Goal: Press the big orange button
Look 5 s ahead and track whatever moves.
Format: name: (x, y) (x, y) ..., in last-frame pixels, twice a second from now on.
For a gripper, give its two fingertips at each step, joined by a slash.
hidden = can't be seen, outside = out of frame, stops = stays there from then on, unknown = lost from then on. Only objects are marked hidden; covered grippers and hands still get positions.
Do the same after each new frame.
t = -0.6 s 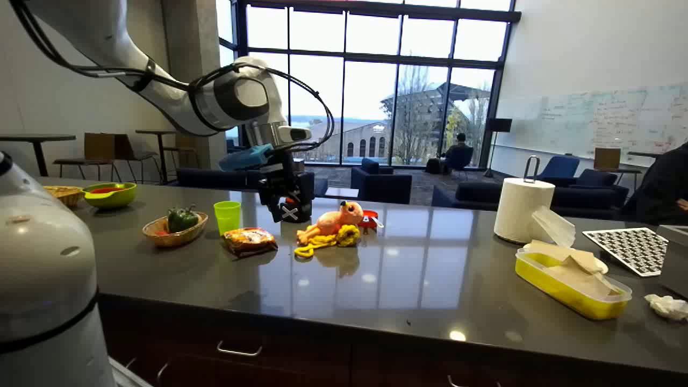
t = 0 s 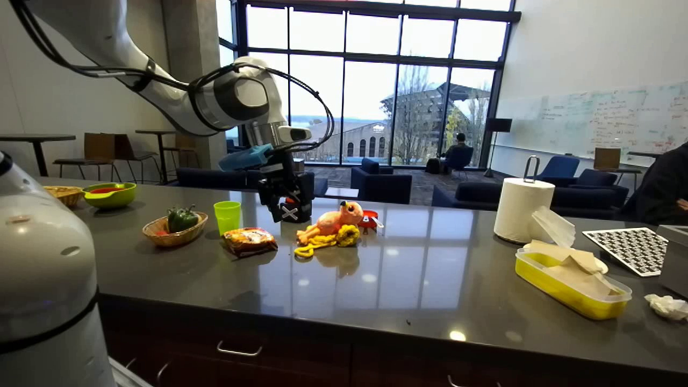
black robot gripper: (277, 221)/(306, 216) (282, 212)/(310, 207) (286, 203)/(314, 199) (281, 193)/(309, 190) (273, 187)/(302, 185) (275, 181)/(301, 181) (286, 183)/(305, 184) (298, 194)/(304, 194) (300, 199)/(304, 199) (298, 197)/(303, 197) (293, 189)/(297, 189)

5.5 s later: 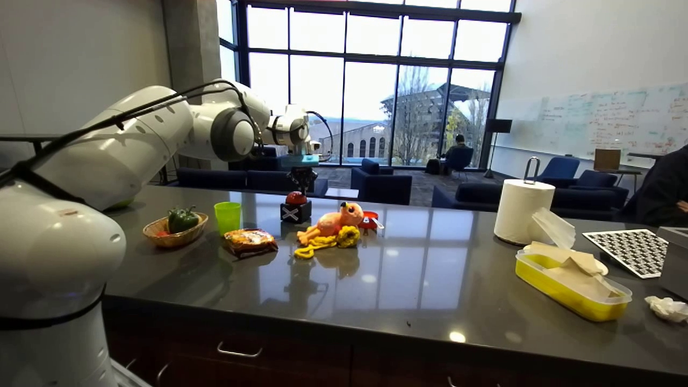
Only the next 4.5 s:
black robot gripper: (301, 196)/(305, 196) (303, 211)/(307, 211) (305, 194)/(309, 194) (299, 193)/(304, 193) (292, 195)/(297, 195) (292, 186)/(296, 186) (293, 174)/(297, 174) (294, 170)/(298, 170) (285, 183)/(290, 183) (276, 192)/(282, 192)

